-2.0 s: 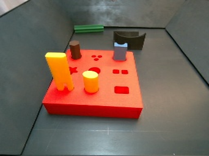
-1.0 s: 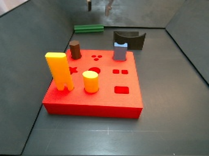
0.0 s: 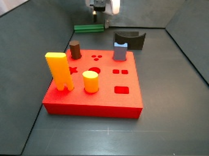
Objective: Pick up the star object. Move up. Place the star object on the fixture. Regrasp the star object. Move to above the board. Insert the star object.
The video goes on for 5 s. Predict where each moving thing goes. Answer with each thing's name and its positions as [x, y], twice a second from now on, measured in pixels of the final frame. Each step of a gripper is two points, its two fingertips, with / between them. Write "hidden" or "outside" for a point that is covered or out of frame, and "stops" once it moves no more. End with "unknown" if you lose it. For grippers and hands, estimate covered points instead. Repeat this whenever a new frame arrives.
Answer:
green star-shaped peg: [89, 29] [89, 30] [90, 31] [90, 31] [90, 31] [90, 24] [90, 14] [89, 6] hidden hidden hidden
gripper: [107, 28]/[96, 24] [101, 35]/[94, 29] [98, 34]/[95, 31] [98, 34]/[95, 31] [99, 34]/[96, 31] [99, 26]/[96, 23] [99, 17]/[96, 16] [99, 7]/[95, 6] outside outside outside

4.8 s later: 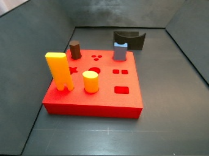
green star-shaped peg: hidden hidden [128, 0] [130, 0] [130, 3] [131, 16] [131, 30] [130, 32] stops
gripper: outside outside [131, 0]/[121, 1] [136, 2]/[126, 2] [134, 8]/[125, 8] [133, 26]/[124, 26] [133, 37]/[125, 37] [139, 36]/[120, 35] [141, 23]/[122, 23] [146, 10]/[125, 9] outside

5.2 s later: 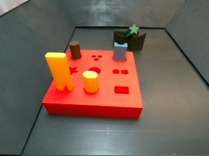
green star-shaped peg: [130, 32] [130, 32] [130, 32] [130, 32] [130, 32] [130, 32] [130, 32] [130, 32] [130, 31] [131, 19] hidden
gripper: outside outside outside outside outside outside [148, 6]/[125, 5] [145, 23]/[123, 23] [137, 33]/[128, 33] [137, 18]/[128, 18] [140, 0]/[130, 1]

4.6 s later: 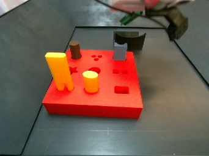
green star-shaped peg: [132, 16] hidden hidden hidden [100, 1] [98, 3] [92, 9] [79, 25] [66, 33] [67, 40] [67, 44]
gripper: [138, 15]/[128, 15] outside outside outside outside outside outside [88, 14]/[72, 11] [75, 24]/[61, 20] [74, 30]/[61, 27] [74, 35]/[62, 32]

